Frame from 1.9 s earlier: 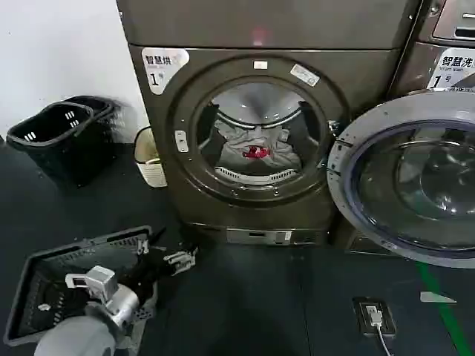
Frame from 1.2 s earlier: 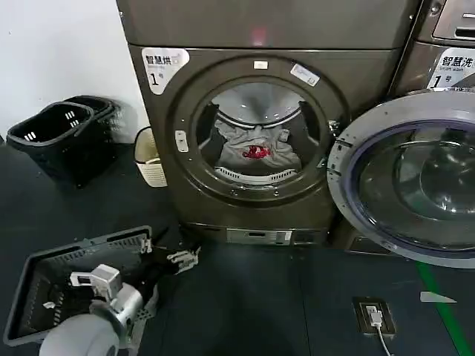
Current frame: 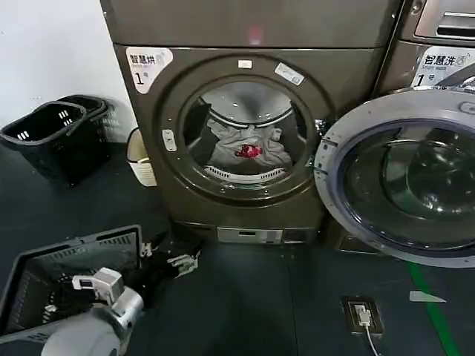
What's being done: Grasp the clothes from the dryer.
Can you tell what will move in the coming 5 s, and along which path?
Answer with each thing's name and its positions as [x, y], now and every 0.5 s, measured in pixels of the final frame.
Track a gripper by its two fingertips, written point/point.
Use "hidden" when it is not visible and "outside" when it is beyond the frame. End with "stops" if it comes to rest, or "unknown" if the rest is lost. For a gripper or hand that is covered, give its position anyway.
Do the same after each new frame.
gray shirt with red print: [249, 148] [241, 148] [233, 147] [225, 147] [222, 147] [223, 147] [223, 148] [223, 150] [223, 152] [222, 154] [221, 159]
left gripper: [168, 231]/[203, 241] [168, 231]/[204, 241] [169, 231]/[204, 242] [169, 232]/[204, 243] [168, 232]/[203, 243] [167, 231]/[202, 242] [165, 226]/[201, 236] [164, 223]/[199, 233] stops

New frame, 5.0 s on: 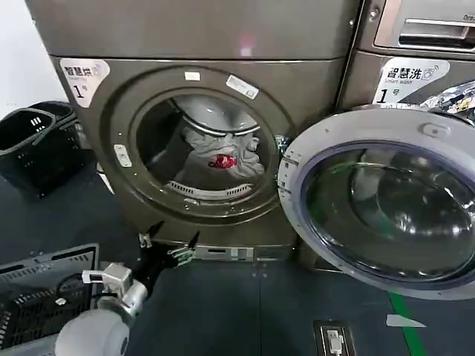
gray shirt with red print: [221, 159] [220, 165] [219, 173] [218, 181] [218, 191] [217, 202] [216, 215] stops
left gripper: [164, 220]/[200, 231] [165, 220]/[201, 232] [167, 220]/[202, 232] [169, 219]/[204, 232] [171, 220]/[205, 233] [171, 220]/[206, 233] [170, 220]/[205, 232] [168, 204]/[203, 218] [186, 192]/[206, 215] [213, 193]/[217, 218] [223, 198]/[222, 221]

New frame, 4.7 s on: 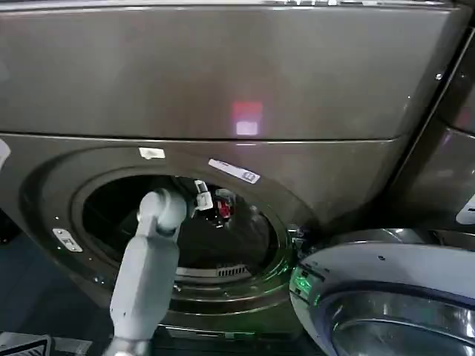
left gripper: [222, 197]/[223, 220] [224, 198]/[222, 221] [225, 200]/[221, 223] [226, 202]/[220, 225] [227, 204]/[220, 227] [227, 205]/[221, 228] [226, 207]/[221, 227] [226, 209]/[221, 226] [223, 213]/[220, 221] [221, 213]/[219, 217] [221, 206]/[221, 210]

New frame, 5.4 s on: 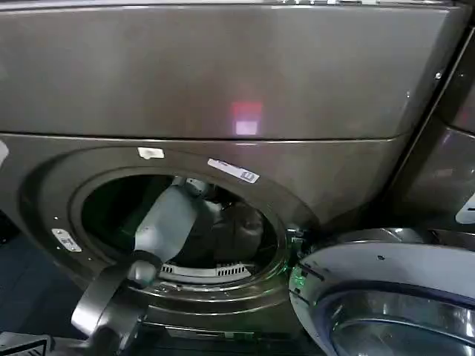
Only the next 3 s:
gray shirt with red print: [224, 222] [223, 212] [221, 208] [224, 210] [221, 212] [217, 213] [213, 212]
left gripper: [221, 199]/[222, 202] [216, 189]/[218, 191] [210, 183]/[213, 185] [208, 180]/[211, 182] [204, 181]/[208, 182] [199, 181]/[202, 182] [195, 179]/[199, 180]

